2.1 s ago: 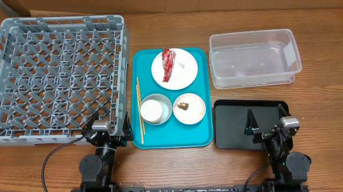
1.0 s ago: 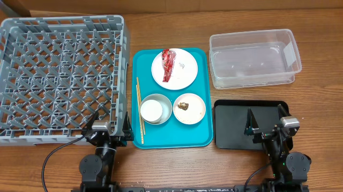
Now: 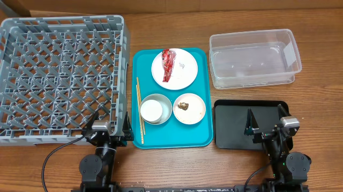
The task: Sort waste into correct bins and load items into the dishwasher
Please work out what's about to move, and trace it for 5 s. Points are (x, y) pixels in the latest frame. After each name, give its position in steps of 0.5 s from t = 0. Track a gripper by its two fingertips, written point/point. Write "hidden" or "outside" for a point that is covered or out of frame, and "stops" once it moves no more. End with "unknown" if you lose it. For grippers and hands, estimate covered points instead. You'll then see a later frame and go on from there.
crumpled white napkin: (183, 66) (183, 66) (183, 66) (183, 66) hidden hidden hidden hidden (220, 26) (231, 60) (230, 67)
robot's left gripper: (99, 113)/(127, 113) (98, 113)/(126, 113) (98, 118)/(125, 117) (90, 121)/(119, 114) (86, 117)/(115, 108) stops
robot's right gripper: (249, 109)/(278, 106) (249, 109)/(277, 106) (250, 109)/(275, 111) (249, 84)/(275, 89) (215, 62)/(239, 59) (173, 58)/(197, 49) (173, 70)/(192, 64) (183, 72)/(189, 71) (206, 45)/(207, 45) (228, 44)/(236, 45) (170, 53)/(182, 51)

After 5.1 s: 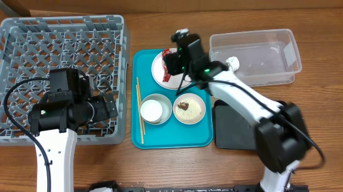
red wrapper: (168, 64) (169, 64) (170, 63) (242, 30) (250, 46) (258, 61) stops
small pink bowl: (189, 109) (189, 109) (189, 109) (189, 109) (189, 109) (189, 109) (189, 109) hidden hidden (228, 98) (233, 111)
brown food scrap: (183, 106) (183, 106) (183, 106) (183, 106) (183, 106) (183, 106) (183, 106) hidden hidden hidden (238, 116)
white rice: (189, 110) (189, 110) (189, 110) (189, 110) (189, 110) (189, 110) (189, 110) hidden hidden (230, 103) (237, 119)
robot's right gripper: (166, 60)/(179, 57) (167, 73)/(179, 71) (179, 76)/(179, 76) (241, 56)/(241, 56) (252, 55)/(261, 59) (222, 95)/(239, 92) (172, 120)/(182, 113) (174, 122)/(178, 119) (182, 116)/(182, 116) (217, 93)/(217, 93) (225, 108)/(225, 108)

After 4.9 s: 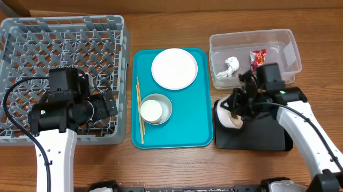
small pink bowl: (230, 111) (242, 111) (250, 109) (249, 110) (248, 109) (242, 104) (217, 84) (190, 65) (185, 68) (180, 70) (180, 70)
brown food scrap: (234, 115) (252, 120) (264, 120) (264, 120) (264, 120) (264, 120) (264, 120) hidden hidden hidden hidden
white rice: (235, 117) (247, 127) (254, 130) (254, 129) stops
robot's right gripper: (222, 106)/(222, 106) (244, 104)/(244, 104) (256, 102)/(256, 102) (256, 102)/(256, 102) (256, 101)/(256, 101) (239, 106)/(239, 106) (214, 80)/(214, 80) (172, 76)/(172, 76) (169, 87)/(178, 79) (157, 90)/(177, 78) (159, 109)/(167, 106)

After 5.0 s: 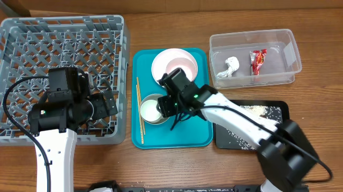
white cup: (151, 110) (168, 100) (191, 75) (190, 77) (191, 78) (192, 76) (158, 75) (92, 90) (71, 100) (75, 106) (75, 106)
robot's left gripper: (85, 112)/(114, 103) (86, 112)/(114, 103) (148, 74)/(171, 81) (182, 75)/(196, 92) (186, 75)/(196, 91) (188, 76)/(195, 87) (155, 75)/(165, 80) (76, 103)/(90, 97) (65, 110)/(79, 102) (63, 116)/(88, 102) (76, 89)/(103, 79)
robot's right gripper: (159, 109)/(167, 106) (173, 96)/(173, 96) (199, 78)/(199, 78) (193, 80)/(193, 80) (193, 81)/(193, 81) (193, 82)/(192, 83) (196, 83)/(201, 86) (254, 85)/(263, 90) (259, 87)/(269, 91) (259, 87)/(269, 91) (256, 87)/(272, 94)

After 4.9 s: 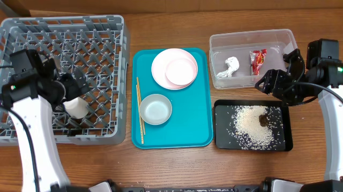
grey bowl: (155, 109) (155, 109) (155, 109) (156, 96) (110, 58) (81, 46) (82, 45) (75, 47) (78, 49) (75, 57) (73, 62)
robot's left gripper: (65, 96)/(90, 83) (147, 90)/(173, 96) (170, 116)/(178, 119) (174, 103)/(174, 103) (124, 55)/(124, 55) (88, 46)/(88, 46) (83, 46)/(83, 46) (78, 46)/(78, 46) (82, 49)/(82, 49) (74, 64)/(71, 56) (62, 61)/(74, 51)

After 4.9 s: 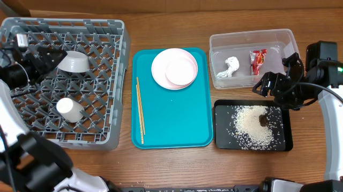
small pink bowl: (180, 70) (180, 70) (180, 70) (171, 63) (156, 54) (121, 41) (114, 48) (108, 55) (103, 60) stops
robot's left gripper: (57, 63)/(67, 52) (126, 58)/(151, 62) (181, 75)/(196, 84) (184, 84)/(184, 84) (163, 51)/(163, 51) (122, 38)/(122, 38) (103, 45)/(103, 43) (84, 54)/(85, 42) (84, 83)/(109, 73) (103, 108)/(122, 105) (114, 111)/(117, 111)

